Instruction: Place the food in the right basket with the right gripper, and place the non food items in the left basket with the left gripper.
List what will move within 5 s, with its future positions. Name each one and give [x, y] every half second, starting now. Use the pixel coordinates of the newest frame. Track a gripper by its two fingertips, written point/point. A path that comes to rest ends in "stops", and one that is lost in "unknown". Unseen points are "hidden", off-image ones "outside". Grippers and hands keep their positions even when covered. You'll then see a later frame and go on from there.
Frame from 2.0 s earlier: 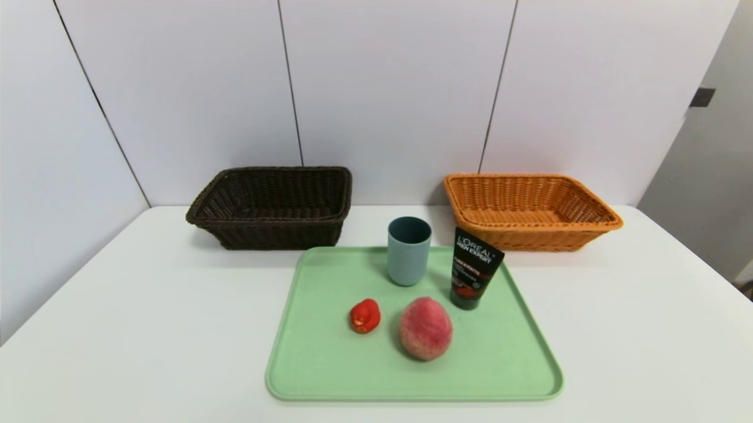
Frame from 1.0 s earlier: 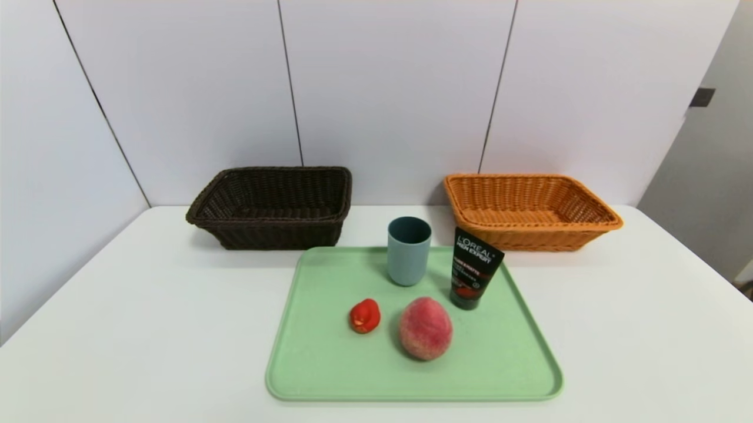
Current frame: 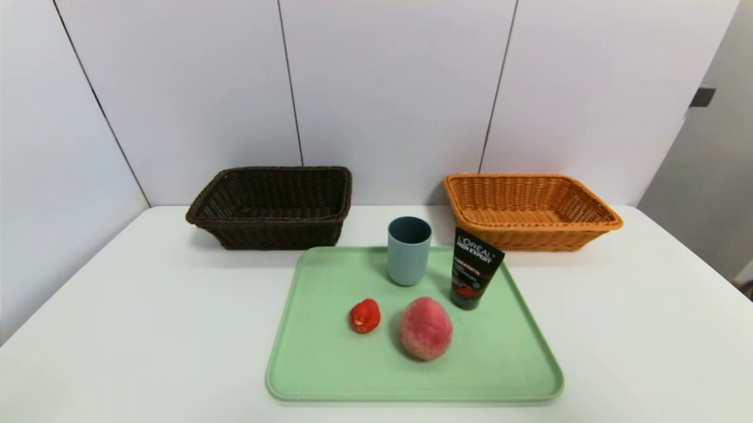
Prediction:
robot's left gripper: outside outside outside/[38, 266] outside/[59, 268] [59, 277]/[128, 286] [118, 275]/[188, 283] [143, 276]/[210, 286] [152, 278]/[218, 290] [159, 276]/[224, 286] [164, 276]/[229, 284] [168, 276]/[232, 283]
robot's right gripper: outside outside [621, 200]/[669, 207] [598, 277]/[654, 271] [551, 285]/[609, 272] [503, 289]/[557, 270] [478, 286]/[529, 269] [461, 279]/[509, 265] [457, 277]/[504, 263] [448, 276]/[494, 262] [439, 277]/[484, 263]

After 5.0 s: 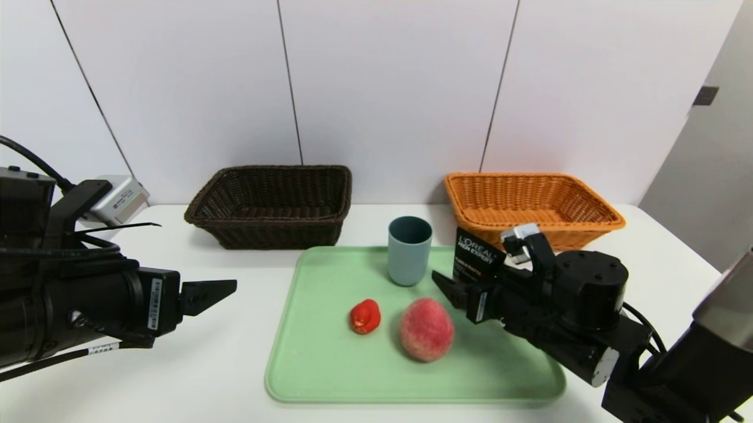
black L'Oreal tube: [474, 268] [474, 268] [474, 268] [476, 266] [482, 252] [494, 185] [488, 91] [424, 66] [367, 87] [347, 119] [328, 152]
robot's left gripper: [168, 276]/[232, 283] [170, 277]/[234, 285] [171, 279]/[235, 286] [171, 281]/[235, 289] [171, 286]/[235, 294] [163, 299]/[227, 309] [163, 304]/[227, 316] [161, 305]/[226, 317] [158, 301]/[224, 312] stops
robot's right gripper: [439, 277]/[484, 263] [438, 276]/[482, 263] [444, 270]/[476, 261] [457, 266]/[467, 263] [463, 263]/[474, 261] [470, 212]/[481, 210] [467, 100]/[480, 100] [396, 78]/[410, 79] [340, 90]/[354, 90] [313, 116]/[325, 115] [307, 152]/[318, 151]

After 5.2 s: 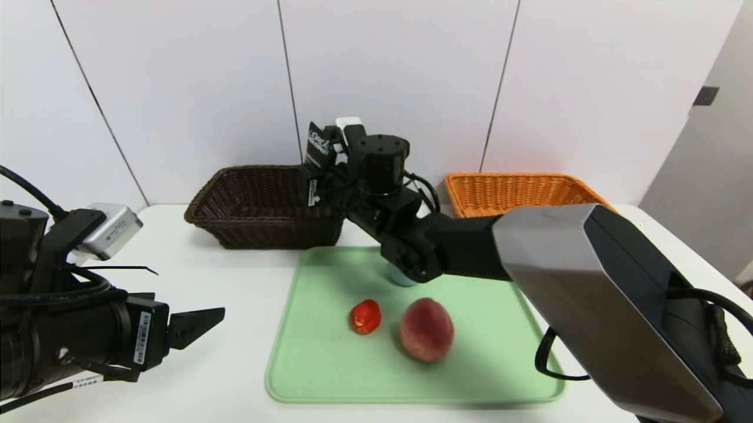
black L'Oreal tube: [320, 165] [307, 181] [294, 198] [282, 214] stops
robot's left gripper: [154, 298]/[221, 310] [156, 299]/[222, 311] [155, 299]/[221, 311] [155, 293]/[221, 305] [157, 254]/[224, 264] [157, 244]/[225, 254] [147, 256]/[217, 267] [144, 266]/[214, 279] [130, 284]/[203, 288] [141, 274]/[212, 280] [145, 276]/[215, 283]
robot's right gripper: [306, 163]/[318, 161] [310, 173]/[321, 171] [303, 172]/[329, 166] [296, 159]/[337, 152] [328, 81]/[384, 78] [449, 49]/[510, 46] [548, 180]/[617, 173] [518, 251]/[590, 241] [444, 289]/[522, 288] [407, 313]/[479, 310] [396, 325]/[464, 321]

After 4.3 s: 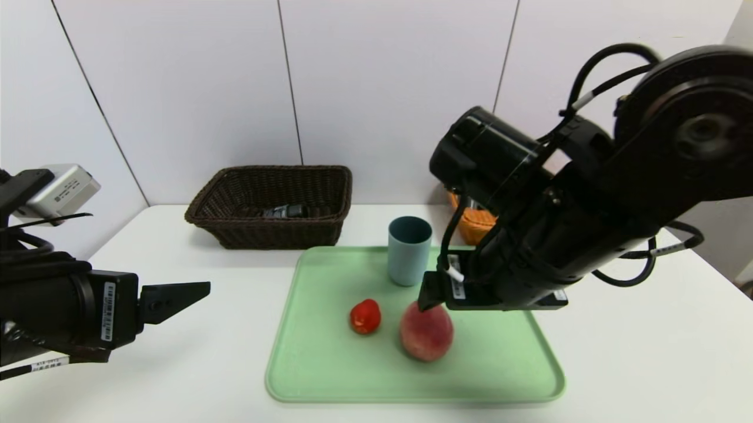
pink peach: [426, 329] [426, 329] [426, 329] [426, 329] [426, 329] [426, 329] [426, 329] [425, 325] [424, 249] [483, 121] [496, 152]
robot's left gripper: [135, 279]/[207, 284] [143, 276]/[214, 283] [147, 276]/[217, 283] [148, 276]/[218, 284] [149, 276]/[219, 283] [149, 276]/[219, 283] [150, 276]/[219, 283] [152, 275]/[221, 282] [152, 276]/[222, 283] [154, 278]/[223, 285] [159, 280]/[228, 288]
robot's right gripper: [426, 310]/[502, 306] [398, 323]/[468, 318] [395, 329]/[462, 324] [391, 330]/[456, 326] [392, 331]/[457, 327] [392, 334]/[457, 329] [399, 335]/[450, 331] [403, 332]/[446, 329] [388, 244]/[432, 248] [471, 109]/[505, 122] [503, 146]/[532, 158]

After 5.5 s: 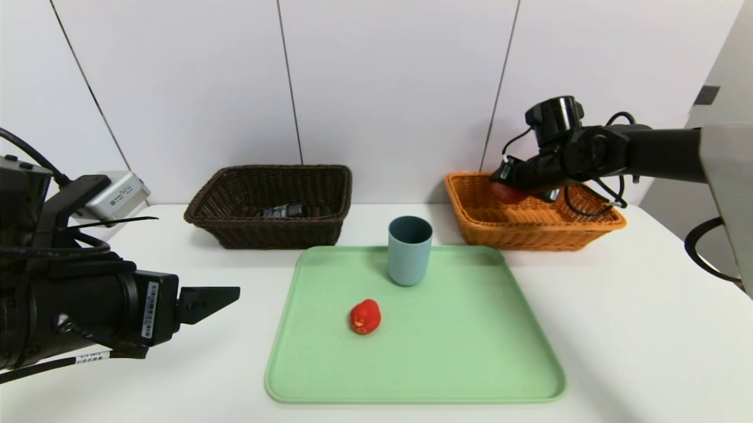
pink peach: [509, 186] [511, 197] [509, 203] [505, 202] stops
robot's left gripper: [169, 281]/[236, 289] [173, 278]/[239, 286] [176, 271]/[242, 278] [179, 258]/[245, 264] [199, 238]/[262, 246] [206, 249]/[270, 263] [195, 240]/[260, 262] [200, 239]/[267, 251] [266, 250]/[329, 271] [344, 251]/[401, 276] [362, 271]/[413, 303]
robot's right gripper: [499, 181]/[526, 192] [498, 191]/[526, 202] [498, 191]/[535, 203] [497, 173]/[540, 184] [497, 127]/[552, 133] [512, 118]/[567, 114] [553, 216]/[617, 208] [679, 270]/outside [618, 251]/[690, 250] [595, 216]/[663, 218] [598, 210]/[666, 214]

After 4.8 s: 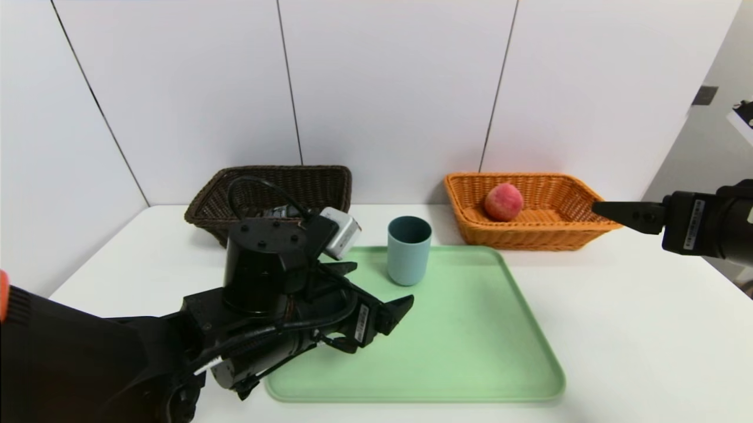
light blue cup: [408, 250] [408, 250] [408, 250] [408, 250] [408, 250] [408, 250] [408, 250] [408, 239] [408, 228] [407, 213] [393, 152]
robot's left gripper: [357, 268]/[411, 298] [366, 269]/[417, 302] [377, 252]/[427, 281] [382, 243]/[431, 268] [389, 235]/[436, 257] [391, 233]/[437, 253] [393, 233]/[438, 252] [394, 233]/[437, 251] [400, 235]/[431, 248] [403, 202]/[436, 212] [389, 143]/[427, 149]
robot's right gripper: [598, 210]/[666, 214] [598, 211]/[666, 215] [599, 212]/[668, 216] [599, 213]/[667, 216] [597, 217]/[665, 220] [593, 220]/[660, 223] [588, 222]/[655, 224] [585, 222]/[652, 225] [583, 226]/[650, 228] stops

